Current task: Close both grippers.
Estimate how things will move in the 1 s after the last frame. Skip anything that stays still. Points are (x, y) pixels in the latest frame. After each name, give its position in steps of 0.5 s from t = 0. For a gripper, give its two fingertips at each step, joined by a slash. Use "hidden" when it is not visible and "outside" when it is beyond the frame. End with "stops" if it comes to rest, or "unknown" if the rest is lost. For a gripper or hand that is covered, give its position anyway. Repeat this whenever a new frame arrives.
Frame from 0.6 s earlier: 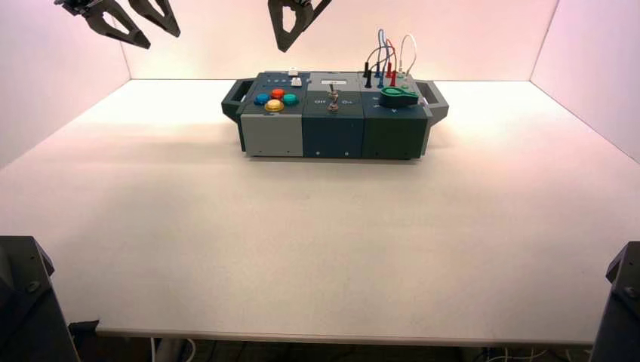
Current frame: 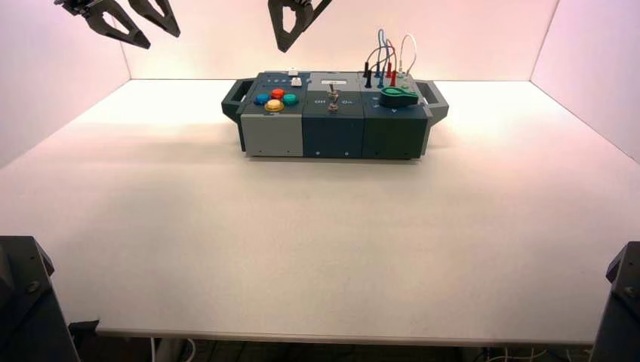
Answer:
robot's left gripper: (131, 44)/(179, 26) (131, 40)/(177, 21) (151, 29)/(152, 29)
robot's right gripper: (276, 47)/(309, 17) (284, 43)/(305, 23) (297, 35)/(299, 33)

